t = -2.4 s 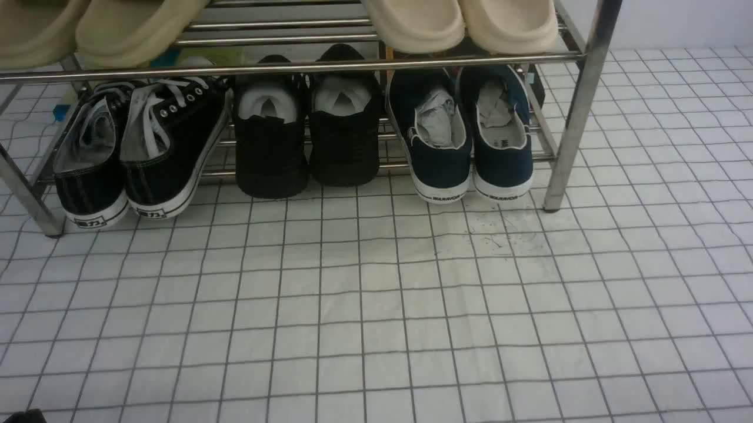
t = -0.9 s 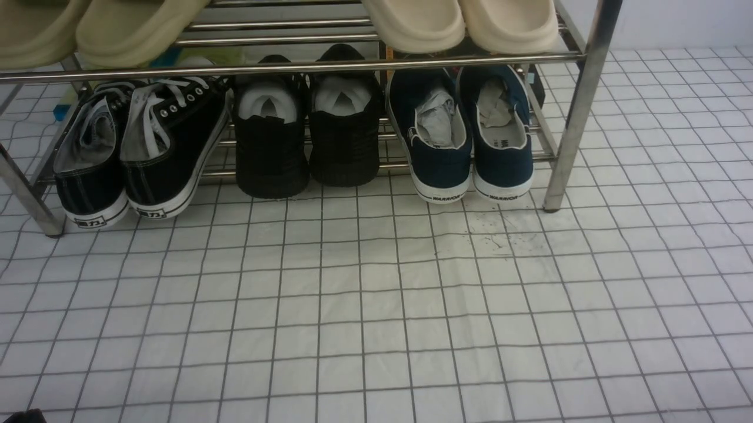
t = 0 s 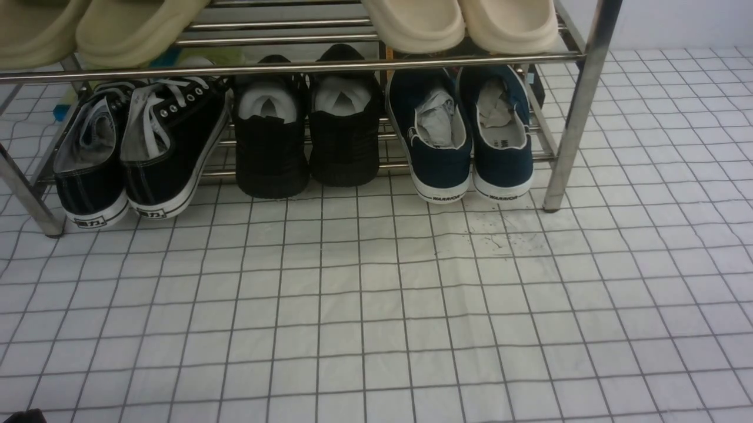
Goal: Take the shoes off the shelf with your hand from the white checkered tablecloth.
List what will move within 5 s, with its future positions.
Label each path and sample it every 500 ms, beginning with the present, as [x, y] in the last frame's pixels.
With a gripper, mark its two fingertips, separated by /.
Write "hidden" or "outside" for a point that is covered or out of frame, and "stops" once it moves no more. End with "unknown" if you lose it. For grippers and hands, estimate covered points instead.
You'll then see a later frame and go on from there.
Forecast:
navy slip-on shoe: [431, 129] [431, 129] [431, 129] [431, 129] [431, 131] [445, 137] [455, 162] [461, 211] [445, 249] [429, 261] [423, 274]
robot's right gripper: outside [681, 351]/[683, 351] [538, 197]/[541, 196] [406, 141]/[435, 127] [403, 162]/[426, 147] [430, 158]/[434, 155] [437, 179]/[442, 175] [475, 262]/[479, 258] [426, 273]/[430, 269] [410, 288]/[414, 284] [393, 294]/[420, 276]

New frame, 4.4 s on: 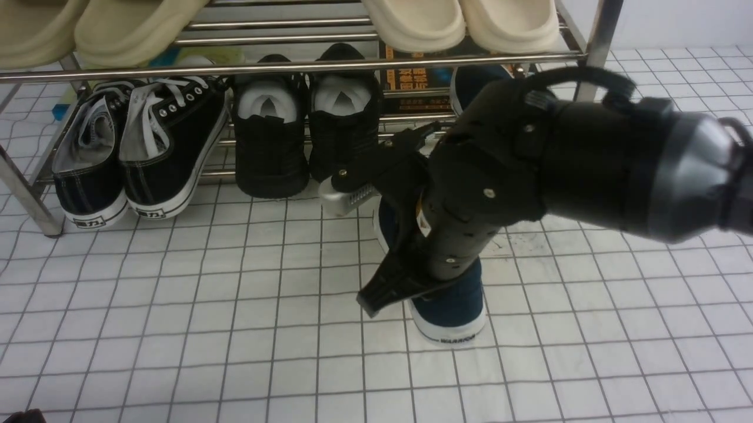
navy slip-on shoe: [431, 258] [422, 273] [423, 280] stops
navy slip-on shoe: [497, 128] [497, 128] [497, 128] [497, 130] [508, 139] [521, 172] [536, 239] [513, 268] [503, 276] stops
robot's right gripper: [411, 284]/[415, 280] [393, 298]/[412, 287] [458, 172]/[459, 172] [478, 156]/[508, 139] [479, 165]/[490, 157] [512, 184]/[515, 182] [529, 291]/[532, 289] [483, 299]/[487, 298] [477, 300]/[499, 293] [511, 267]/[534, 259] [722, 189]/[725, 188]

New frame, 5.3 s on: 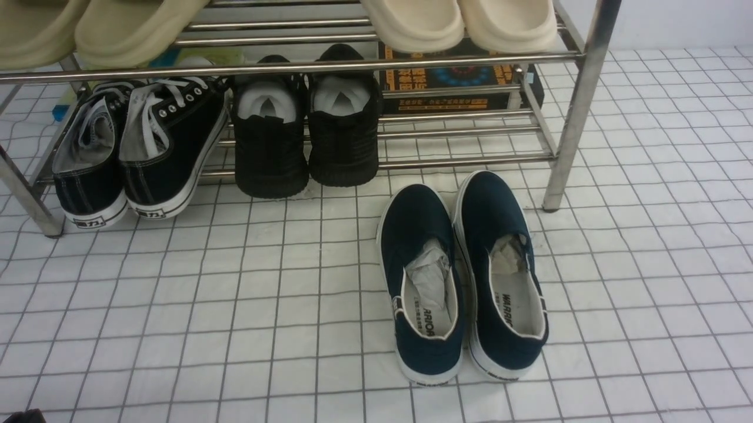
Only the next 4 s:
robot's right gripper: outside [699, 254]/[700, 253] [674, 303]/[674, 302] [719, 311]/[720, 310] outside outside outside stops

